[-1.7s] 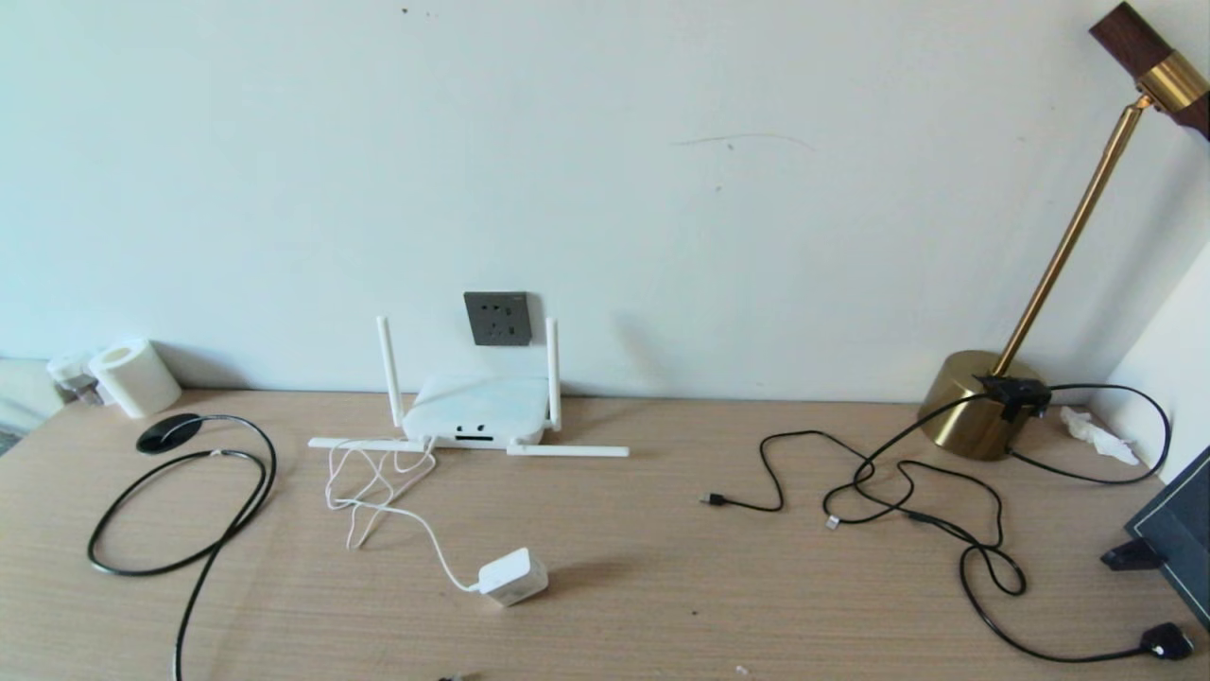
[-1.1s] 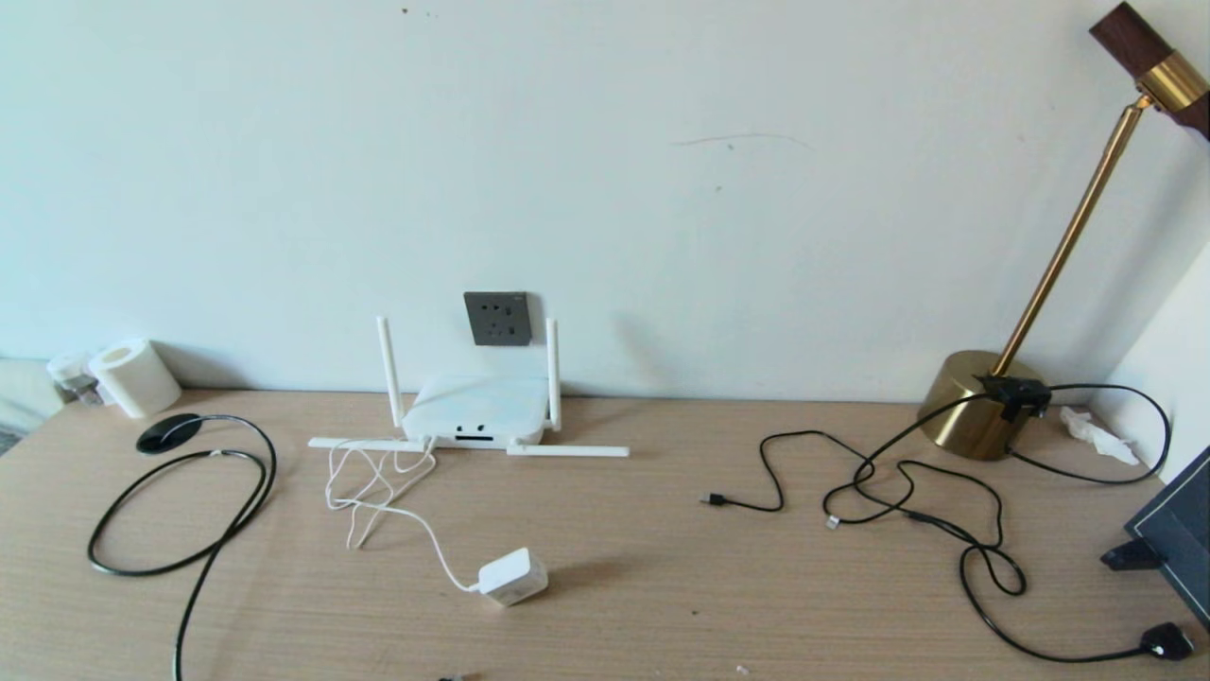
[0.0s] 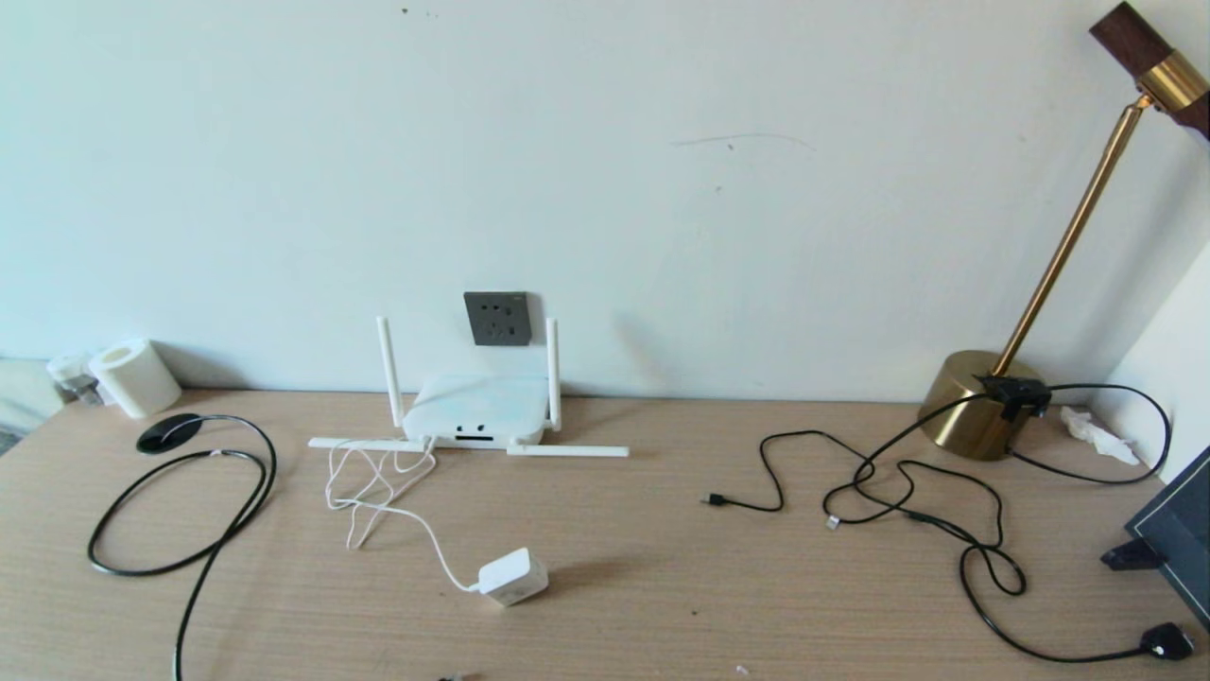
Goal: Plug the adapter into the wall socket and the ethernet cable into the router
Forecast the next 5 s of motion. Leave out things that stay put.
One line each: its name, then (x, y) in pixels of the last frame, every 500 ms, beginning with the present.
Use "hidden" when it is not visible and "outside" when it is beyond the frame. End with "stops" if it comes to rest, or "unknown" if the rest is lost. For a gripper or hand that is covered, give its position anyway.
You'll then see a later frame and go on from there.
robot's left gripper: outside outside (388, 613) (433, 558) (465, 546) (475, 551) (492, 553) (499, 550) (499, 552) stops

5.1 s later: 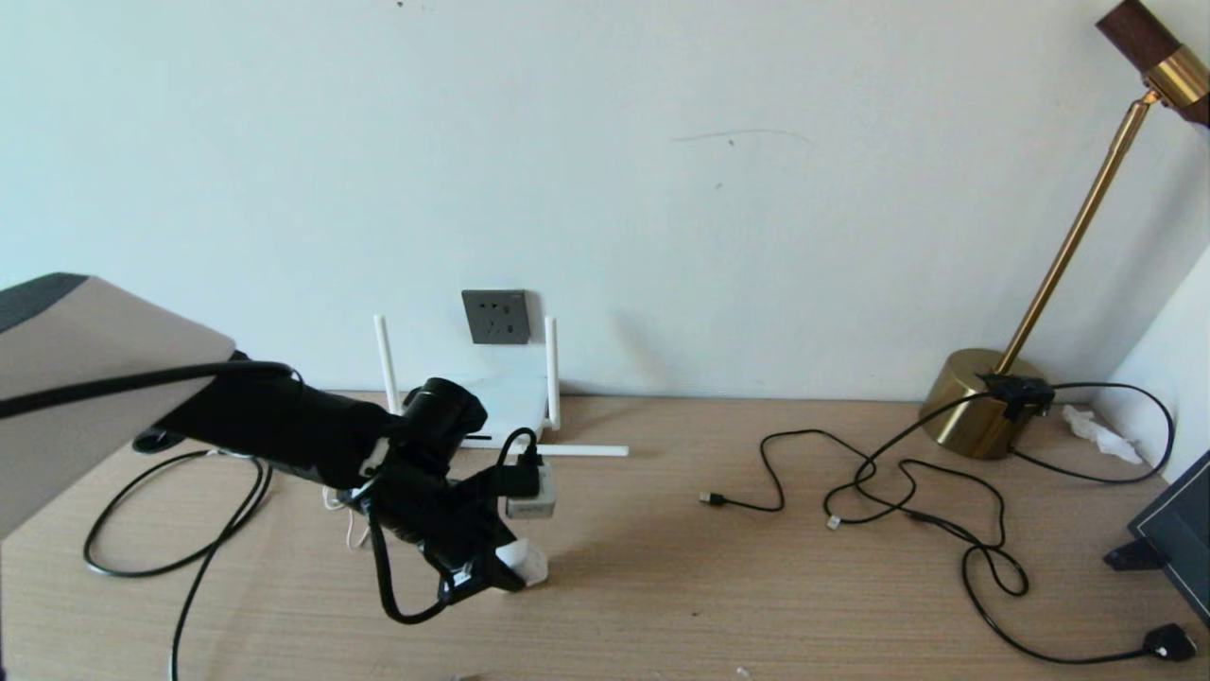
white power adapter: (514, 564) (496, 487) (471, 423) (438, 396) (447, 382) (456, 368) (466, 355) (476, 345) (479, 339) (476, 330) (477, 324)
robot's left gripper: (501, 558) (506, 459) (446, 430) (423, 399) (431, 362) (447, 352) (469, 363) (481, 344) (481, 341) (481, 330) (482, 328)

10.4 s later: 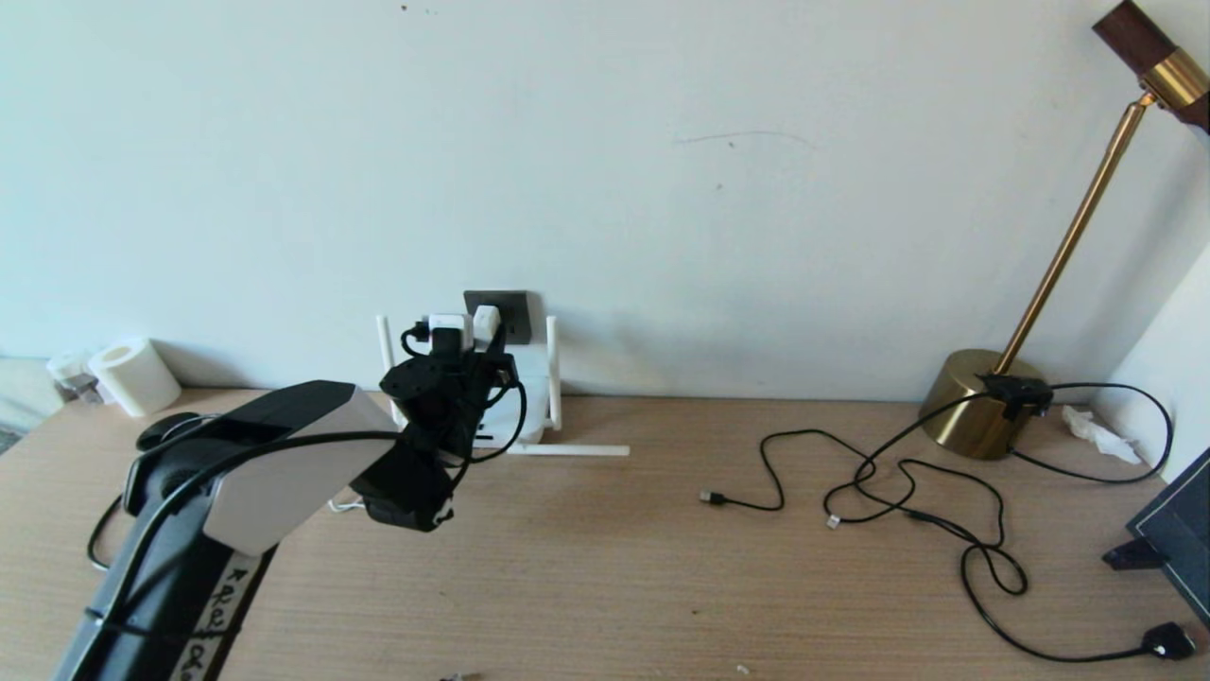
white power adapter: (486, 325) (488, 322) (490, 322) (490, 322) (491, 322) (493, 329) (550, 375) (591, 404) stops
robot's left gripper: (487, 330) (489, 326) (490, 326) (491, 329) (492, 331) (493, 331) (491, 330) (486, 339) (491, 350) (505, 424) (488, 403)

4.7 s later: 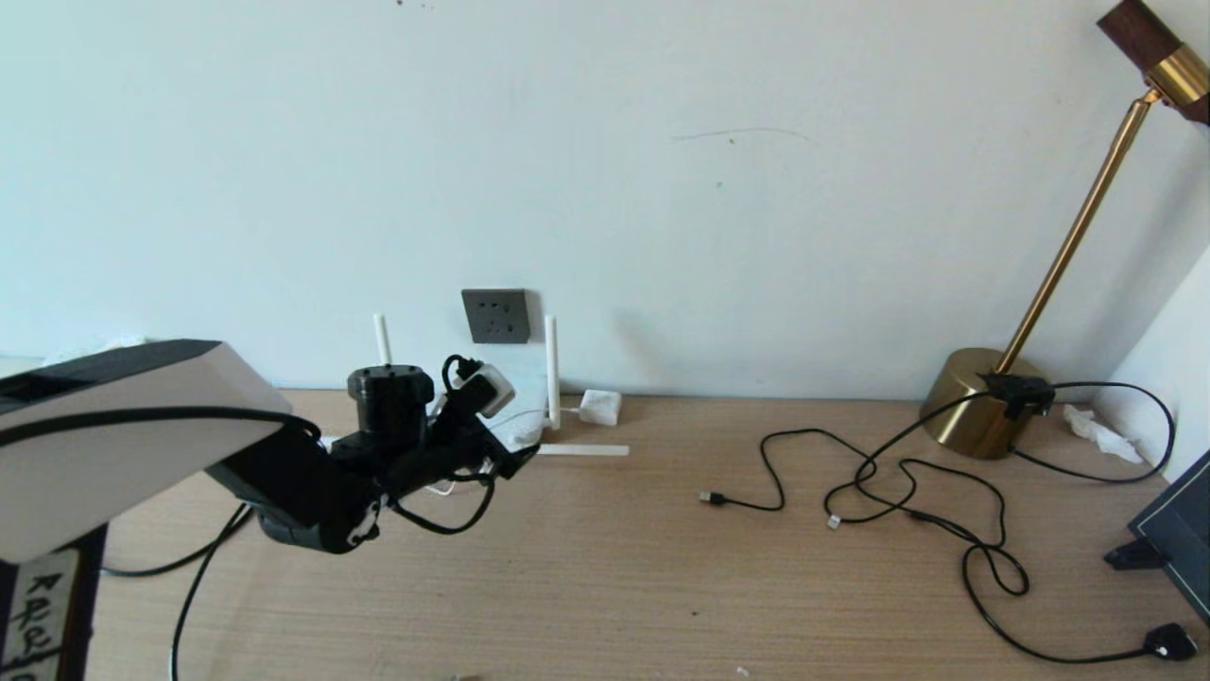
white power adapter: (599, 407) (599, 407) (599, 407) (599, 403) (598, 400) (590, 387) (575, 359) (573, 300) (543, 289) (493, 468) (499, 596)
robot's left gripper: (498, 419) (487, 407) (493, 401) (495, 404) (518, 363) (551, 308) (547, 262) (536, 189) (504, 157) (441, 354) (405, 524)

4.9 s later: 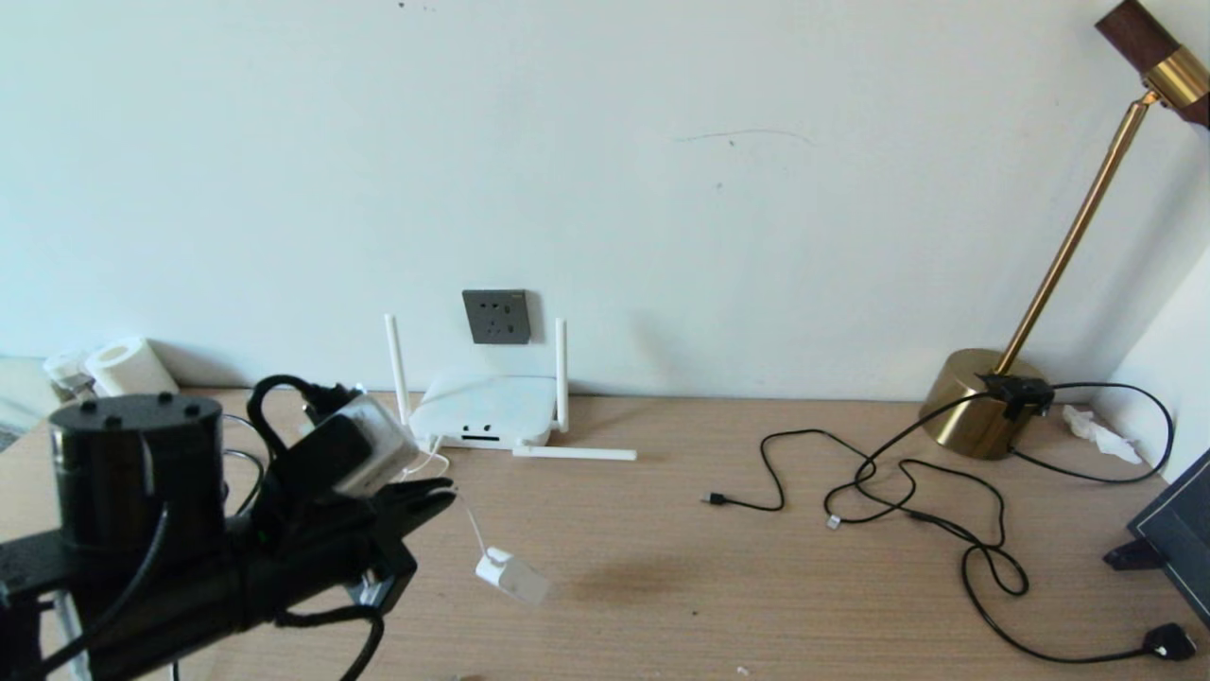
white power adapter: (512, 577) (465, 644) (459, 651) (463, 644) (466, 637) (467, 634) (467, 634) (467, 634) (467, 634) hidden hidden
robot's left gripper: (414, 490) (405, 573) (411, 571) (426, 536) (429, 535) (411, 560) (415, 512) (392, 572) (436, 580) (461, 603) (476, 624)

